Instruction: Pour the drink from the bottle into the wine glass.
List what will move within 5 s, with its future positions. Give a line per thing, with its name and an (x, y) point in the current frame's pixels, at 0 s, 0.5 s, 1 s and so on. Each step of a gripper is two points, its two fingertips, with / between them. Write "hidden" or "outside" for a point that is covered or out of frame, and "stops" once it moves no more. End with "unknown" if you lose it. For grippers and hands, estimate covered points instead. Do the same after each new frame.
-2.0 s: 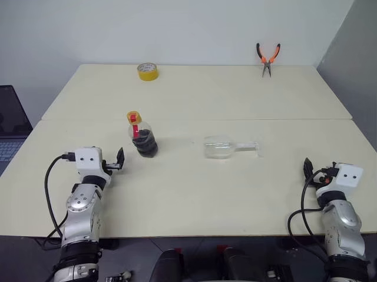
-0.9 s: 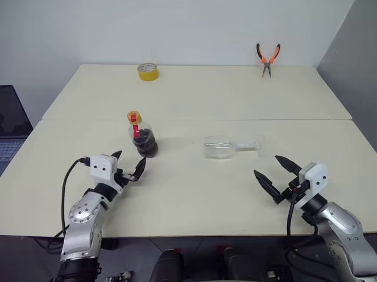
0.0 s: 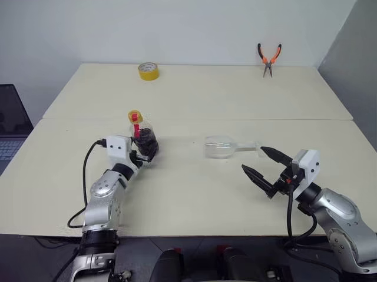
plastic bottle of dark drink: (143, 137) (145, 137) (156, 137) (174, 137) (179, 137) (180, 136) (180, 136) (179, 137) (176, 138) (173, 137) (173, 136)
yellow bottle cap: (134, 117) (137, 117) (152, 118) (176, 120) (182, 120) (184, 119) (184, 119) (182, 121) (179, 122) (175, 120) (176, 119)
left gripper: (132, 136)/(157, 142) (134, 131)/(160, 135) (147, 132)/(168, 136) (166, 134)/(184, 140) (171, 135)/(188, 141) (172, 134)/(188, 141) (172, 134)/(188, 140) (170, 135)/(187, 142) (167, 137)/(183, 142) (164, 135)/(180, 140) (164, 135)/(181, 139)
right gripper: (242, 164)/(260, 147) (236, 161)/(254, 142) (216, 147)/(235, 131) (187, 130)/(208, 117) (169, 124)/(193, 113) (172, 119)/(187, 113) (174, 120)/(185, 113) (173, 124)/(179, 114) (170, 126)/(178, 115) (165, 124)/(181, 112) (163, 119)/(180, 111)

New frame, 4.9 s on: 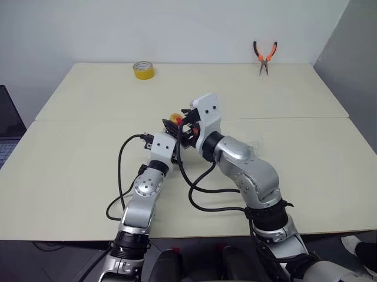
plastic bottle of dark drink: (173, 136) (173, 136) (172, 137) (171, 138) (170, 136) (169, 134) (168, 132) (165, 131) (165, 131) (168, 132) (170, 133)
yellow bottle cap: (176, 119) (177, 119) (176, 120) (175, 122) (173, 119) (172, 117) (170, 116) (167, 115) (167, 115) (170, 116) (173, 117)
left gripper: (164, 135)/(181, 139) (164, 135)/(181, 139) (163, 136)/(180, 140) (162, 137)/(179, 141) (161, 135)/(178, 139) (160, 133)/(177, 137) (158, 132)/(176, 135) (155, 131)/(174, 134) (155, 131)/(173, 134) (158, 132)/(176, 135) (160, 132)/(178, 136)
right gripper: (162, 119)/(181, 110) (168, 119)/(179, 113) (168, 122)/(176, 114) (168, 125)/(173, 114) (167, 124)/(179, 110) (162, 120)/(179, 107) (169, 118)/(188, 106) (184, 118)/(202, 109) (182, 122)/(200, 112) (175, 120)/(193, 110) (168, 119)/(186, 108)

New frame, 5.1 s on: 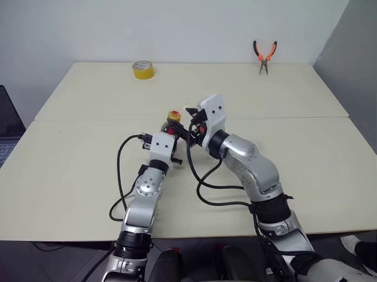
plastic bottle of dark drink: (171, 133) (166, 132) (168, 132) (168, 132) (169, 132) (168, 132) (168, 132) (168, 132) (168, 132) (169, 132) (159, 130)
yellow bottle cap: (174, 117) (168, 116) (170, 116) (171, 116) (172, 116) (170, 117) (170, 117) (170, 116) (171, 115) (175, 114) (245, 119)
left gripper: (161, 132)/(178, 136) (157, 132)/(174, 135) (158, 132)/(176, 135) (158, 132)/(176, 135) (160, 132)/(177, 136) (158, 132)/(176, 136) (158, 132)/(176, 136) (158, 132)/(176, 136) (159, 132)/(177, 135) (160, 132)/(177, 135) (149, 130)/(168, 130)
right gripper: (167, 119)/(185, 108) (188, 122)/(206, 114) (158, 118)/(177, 105) (164, 115)/(183, 102) (168, 118)/(187, 105) (188, 119)/(207, 109) (178, 120)/(196, 110) (163, 116)/(182, 107) (162, 114)/(175, 109) (166, 112)/(178, 107) (237, 117)/(249, 112)

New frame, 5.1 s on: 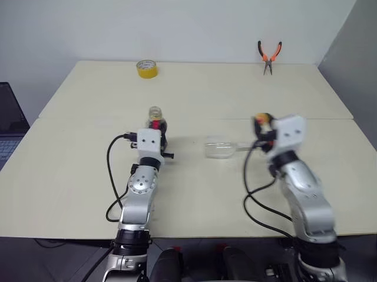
plastic bottle of dark drink: (157, 129) (149, 123) (148, 123) (143, 126) (135, 127) (129, 125) stops
yellow bottle cap: (262, 120) (291, 172) (279, 173) (279, 173) hidden hidden hidden hidden hidden hidden hidden
left gripper: (147, 129)/(166, 129) (140, 123)/(159, 123) (139, 124)/(158, 124) (134, 127)/(152, 126) (126, 126)/(144, 125) (119, 124)/(138, 121) (115, 126)/(142, 124) (125, 144)/(151, 145) (151, 156)/(168, 170) (163, 145)/(177, 165) (160, 146)/(173, 166)
right gripper: (254, 118)/(267, 113) (285, 170)/(297, 169) (268, 170)/(296, 166) (242, 156)/(267, 147) (197, 155)/(215, 131) (176, 158)/(191, 132) (180, 159)/(195, 133) (203, 161)/(219, 137) (233, 155)/(248, 133) (239, 156)/(250, 136) (238, 149)/(243, 136)

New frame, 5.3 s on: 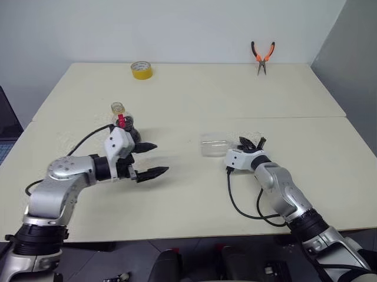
clear wine glass: (228, 146) (216, 133) (204, 131) (200, 135) (208, 138) (209, 139) (207, 140) (210, 139) stops
left gripper: (158, 146)/(170, 167) (144, 134)/(155, 156) (138, 128)/(150, 151) (140, 128)/(151, 152) (139, 127)/(150, 151) (139, 127)/(150, 151) (141, 126)/(152, 151) (143, 124)/(154, 148) (146, 120)/(159, 143) (147, 121)/(164, 142) (120, 145)/(147, 149)
right gripper: (237, 145)/(239, 137) (222, 140)/(227, 135) (203, 144)/(211, 142) (197, 148)/(207, 147) (194, 152)/(210, 149) (193, 156)/(215, 147) (195, 159)/(217, 146) (201, 164)/(218, 149) (212, 178)/(228, 160) (224, 183)/(240, 162) (226, 183)/(240, 157)

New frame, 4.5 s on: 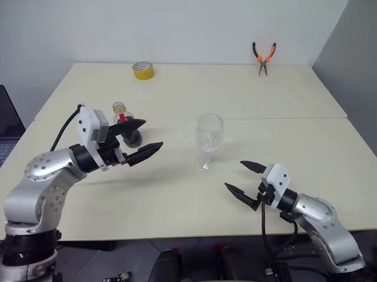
plastic bottle of dark drink: (129, 125) (129, 125) (129, 125) (130, 124) (131, 124) (131, 123) (149, 111) (173, 100) (184, 99) (191, 94) (193, 95)
left gripper: (147, 121)/(164, 142) (120, 145)/(147, 149) (110, 136)/(140, 136) (114, 131)/(140, 130) (119, 125)/(140, 125) (121, 122)/(138, 122) (140, 109)/(157, 115) (166, 97)/(178, 109) (178, 93)/(188, 106) (184, 88)/(191, 102) (188, 88)/(189, 102)
right gripper: (224, 183)/(240, 162) (226, 183)/(240, 157) (221, 172)/(237, 147) (221, 171)/(237, 146) (221, 171)/(237, 146) (220, 170)/(237, 145) (221, 168)/(239, 143) (223, 159)/(243, 135) (223, 152)/(244, 131) (219, 152)/(240, 132) (219, 149)/(241, 129)

